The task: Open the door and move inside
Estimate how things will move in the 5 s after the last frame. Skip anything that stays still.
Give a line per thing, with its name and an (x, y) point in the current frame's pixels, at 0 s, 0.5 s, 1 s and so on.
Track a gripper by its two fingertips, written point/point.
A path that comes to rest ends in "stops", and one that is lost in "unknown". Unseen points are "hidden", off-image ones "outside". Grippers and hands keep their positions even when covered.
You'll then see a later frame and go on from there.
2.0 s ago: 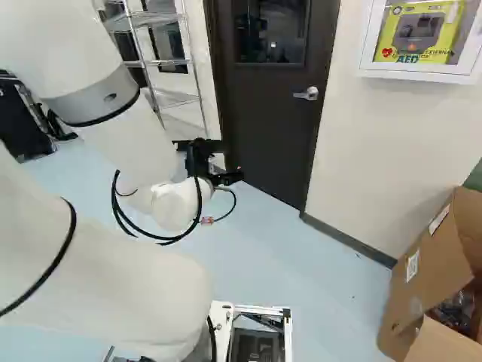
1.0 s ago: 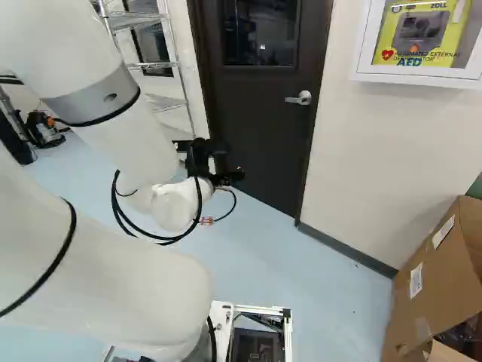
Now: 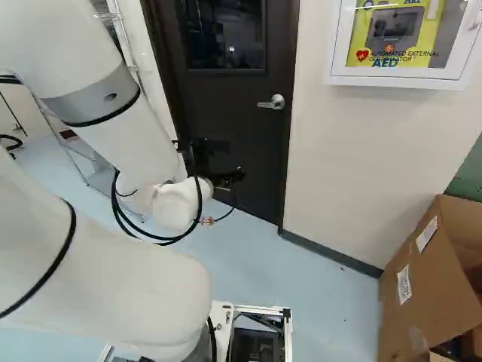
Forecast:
dark door with window: (230, 100) (226, 102) (223, 104) (219, 106) (217, 108) stops
black robot gripper: (230, 149)/(244, 173) (230, 149)/(244, 173) (230, 149)/(244, 173) (230, 149)/(244, 173) (230, 149)/(244, 173) (231, 148)/(244, 172) (233, 142)/(245, 165) (237, 129)/(249, 154) (241, 115)/(252, 140) (241, 103)/(255, 130) (240, 94)/(254, 119)

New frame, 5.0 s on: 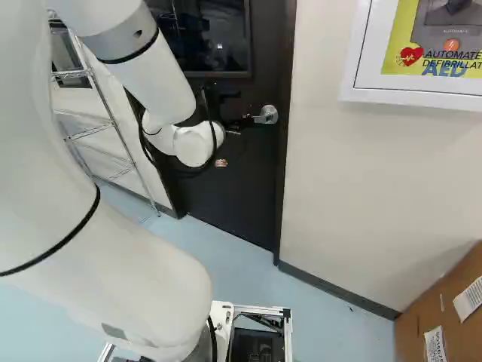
black robot gripper: (240, 94)/(254, 119) (241, 89)/(255, 115) (243, 85)/(256, 112) (244, 85)/(257, 112) (243, 93)/(255, 121) (239, 102)/(252, 128) (235, 108)/(247, 135) (235, 109)/(247, 136) (232, 103)/(244, 131) (230, 95)/(243, 123) (228, 87)/(241, 116)

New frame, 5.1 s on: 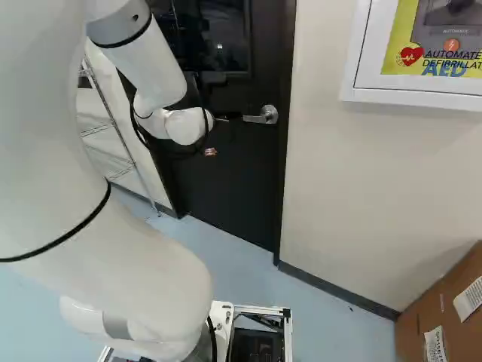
black robot gripper: (227, 85)/(241, 115) (230, 76)/(244, 106) (234, 70)/(249, 100) (238, 73)/(252, 103) (241, 82)/(254, 112) (242, 91)/(254, 120) (242, 99)/(254, 128) (243, 107)/(254, 135) (243, 113)/(254, 140) (242, 115)/(253, 143) (238, 111)/(250, 140)

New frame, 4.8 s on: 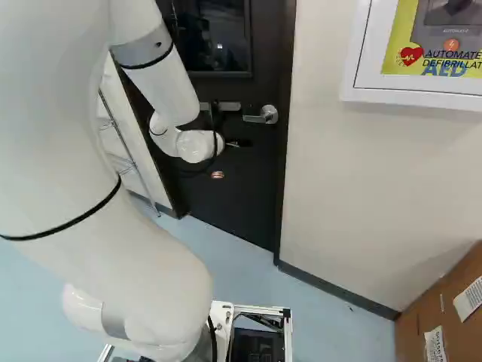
black robot gripper: (240, 113)/(252, 142) (235, 108)/(248, 137) (233, 99)/(247, 129) (232, 88)/(247, 120) (237, 77)/(252, 110) (245, 73)/(259, 105) (246, 80)/(260, 110) (246, 87)/(259, 118) (247, 98)/(260, 127) (248, 106)/(260, 135) (249, 107)/(260, 137)

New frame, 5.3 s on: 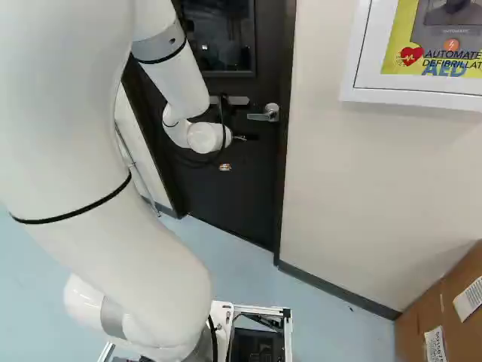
dark door with window: (217, 109) (217, 109) (218, 108) (219, 107) (221, 106) (223, 104) (226, 103) (227, 102) stops
black robot gripper: (249, 107)/(259, 137) (250, 106)/(260, 135) (252, 104)/(262, 132) (255, 102)/(265, 127) (259, 103)/(265, 127) (262, 103)/(264, 126) (265, 104)/(264, 126) (267, 105)/(265, 127) (269, 106)/(267, 128) (261, 102)/(263, 124) (254, 99)/(260, 120)

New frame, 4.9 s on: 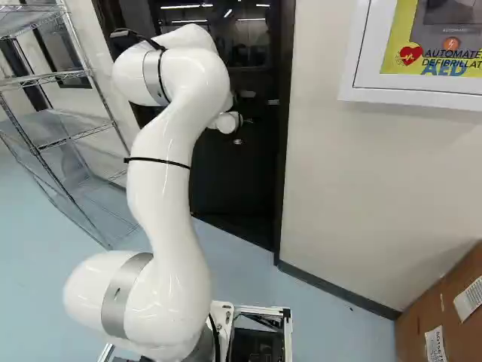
black robot gripper: (255, 100)/(261, 120) (252, 99)/(258, 119) (255, 99)/(261, 120) (256, 99)/(262, 121) (256, 100)/(262, 122) (251, 100)/(259, 123) (244, 100)/(253, 125) (238, 101)/(249, 128) (236, 104)/(248, 133) (238, 106)/(251, 135) (240, 109)/(253, 138)

